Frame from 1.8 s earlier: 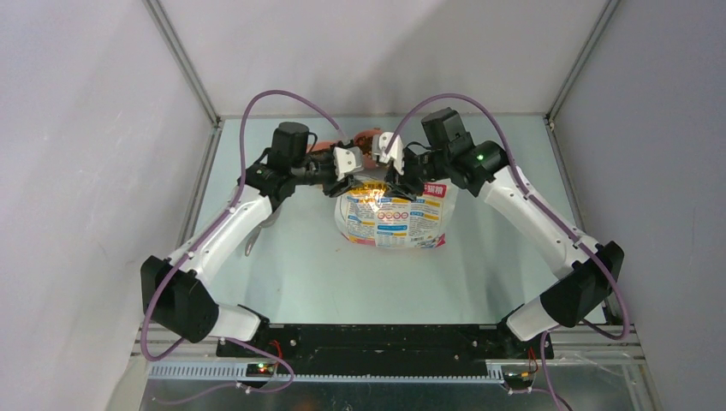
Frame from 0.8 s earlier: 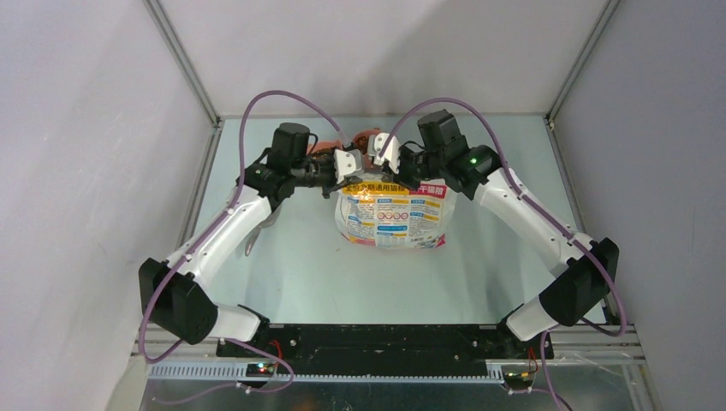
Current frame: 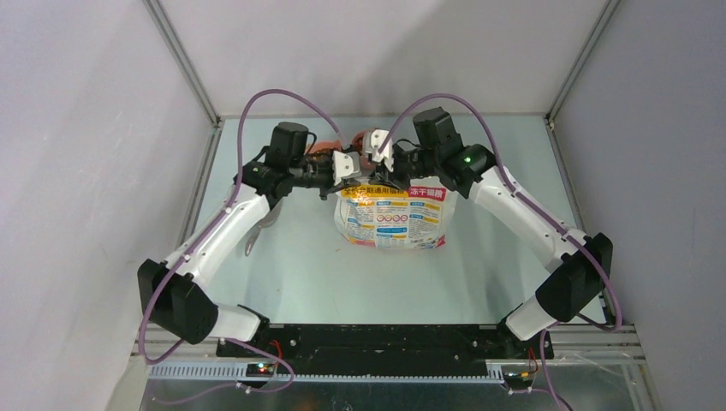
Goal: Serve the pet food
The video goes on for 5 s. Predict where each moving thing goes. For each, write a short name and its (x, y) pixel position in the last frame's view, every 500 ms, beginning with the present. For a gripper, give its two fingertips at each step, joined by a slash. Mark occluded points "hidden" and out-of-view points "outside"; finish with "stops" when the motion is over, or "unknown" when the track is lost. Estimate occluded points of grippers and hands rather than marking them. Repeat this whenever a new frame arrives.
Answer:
robot's left gripper: (361, 183)/(361, 183) (359, 184)/(359, 184) (356, 179)/(356, 183) (348, 184)/(348, 184) (346, 183)/(346, 183) stops
robot's right gripper: (368, 182)/(369, 179) (365, 183)/(365, 183) (367, 185)/(367, 185) (367, 187)/(367, 186) (358, 189)/(358, 182) (354, 182)/(354, 182) (384, 183)/(385, 175) (399, 183)/(399, 183) (421, 181)/(421, 180) (423, 185)/(424, 179) (430, 186)/(432, 181)

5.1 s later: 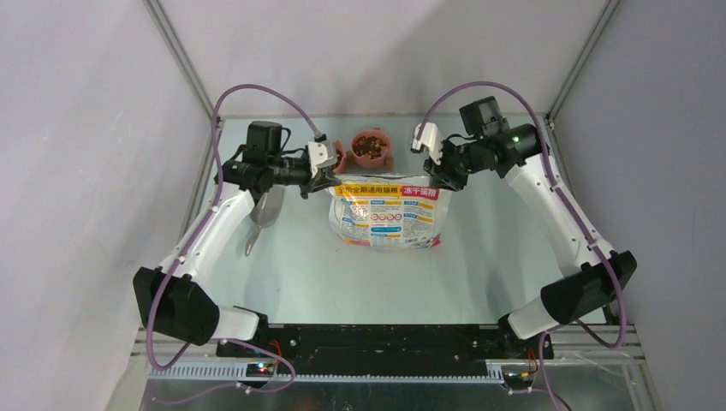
robot's left gripper: (341, 181)/(341, 181) (341, 182)/(341, 182) (354, 171)/(356, 180) (376, 181)/(377, 194) (380, 175)/(381, 191) (380, 179)/(382, 197) (382, 186)/(383, 198) (383, 184)/(384, 195) (379, 183)/(380, 192) (364, 180)/(364, 180) (340, 147)/(354, 176)
robot's right gripper: (431, 185)/(432, 181) (433, 185)/(433, 185) (421, 189)/(422, 184) (404, 188)/(405, 182) (395, 184)/(396, 176) (394, 187)/(395, 179) (391, 188)/(391, 187) (394, 187)/(394, 187) (402, 186)/(402, 186) (426, 180)/(426, 180) (415, 171)/(420, 160)

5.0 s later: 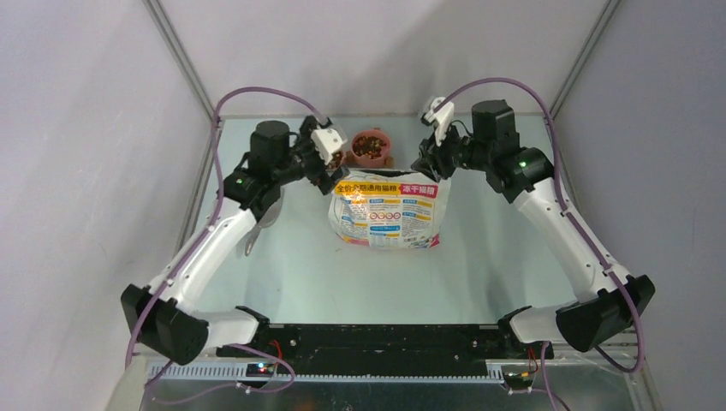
robot's left gripper: (330, 141)/(349, 170) (285, 113)/(320, 134) (329, 161)/(343, 189) (328, 163)/(339, 185) (340, 174)/(343, 185) (345, 181)/(345, 181) (344, 183)/(344, 183) (341, 190)/(341, 190) (339, 187)/(339, 187) (338, 187)/(339, 192) (344, 191)/(345, 193)
robot's right gripper: (412, 165)/(419, 155) (417, 128)/(440, 115) (377, 173)/(389, 152) (358, 183)/(362, 163) (350, 199)/(350, 182) (353, 182)/(353, 180) (357, 181)/(357, 181) (362, 185)/(362, 182) (377, 178)/(377, 173) (373, 194)/(373, 187) (373, 192)/(373, 192)

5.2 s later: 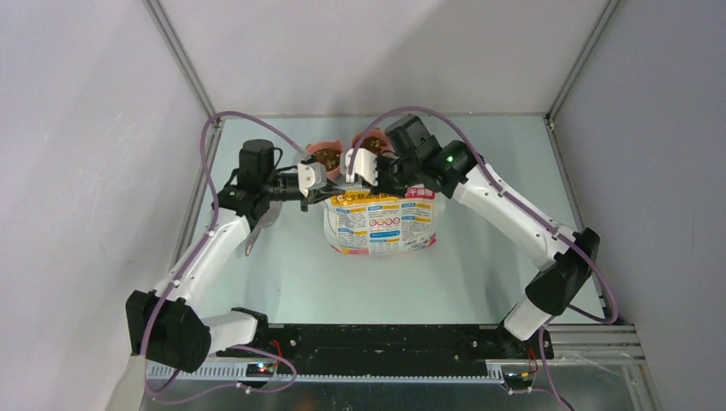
robot's left gripper: (346, 191)/(346, 191) (346, 191)/(346, 191) (345, 191)/(345, 191) (345, 191)/(345, 191) (345, 192)/(345, 192) (345, 192)/(345, 192) (343, 191)/(343, 191) (340, 192)/(340, 192) (305, 155)/(326, 181) (283, 191)/(308, 201) (305, 213)/(324, 218)
robot's right gripper: (374, 188)/(374, 188) (381, 186)/(381, 180) (390, 187)/(390, 187) (398, 184)/(398, 181) (406, 185)/(407, 181) (417, 182)/(417, 180) (434, 177)/(434, 177) (436, 177)/(436, 177) (446, 160)/(467, 146) (436, 205)/(451, 198) (431, 200)/(437, 198)

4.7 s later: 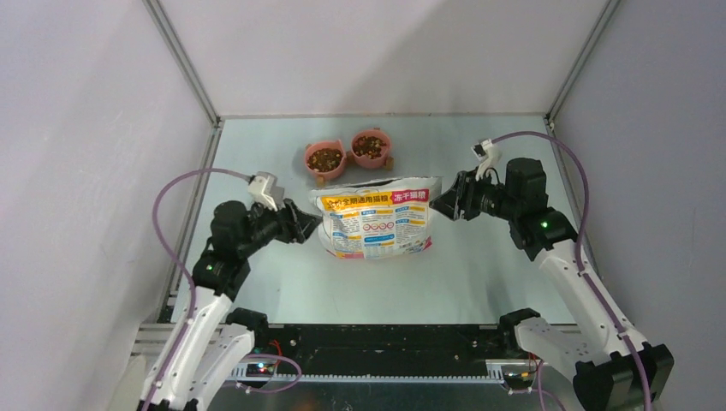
robot's left gripper: (303, 212)/(321, 216) (305, 202)/(323, 208) (317, 197)/(322, 198) (320, 197)/(320, 197) (323, 196)/(323, 196) (311, 189)/(326, 195) (317, 183)/(331, 200) (326, 177)/(336, 199) (336, 196)/(339, 207) (337, 197)/(337, 197) (332, 207)/(332, 207)
robot's right gripper: (431, 202)/(440, 199) (432, 197)/(437, 196) (437, 192)/(437, 192) (425, 197)/(433, 194) (432, 191)/(432, 191) (440, 189)/(452, 186) (431, 187)/(439, 173) (421, 193)/(423, 186) (421, 198)/(423, 189) (426, 191)/(426, 191) (430, 197)/(430, 197)

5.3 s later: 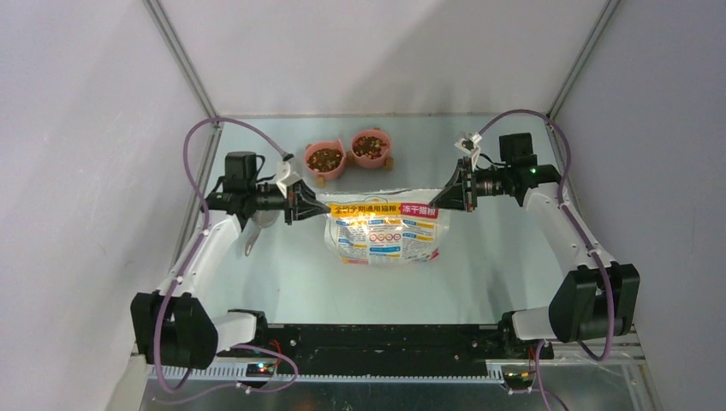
robot's left gripper: (330, 207)/(330, 209) (328, 202)/(332, 215) (326, 179)/(332, 196) (337, 186)/(341, 199) (339, 194)/(339, 194) (323, 187)/(323, 187) (314, 173)/(316, 174) (340, 179)/(346, 187) (357, 187)/(357, 188) (351, 191)/(351, 191) (344, 205)/(344, 205)

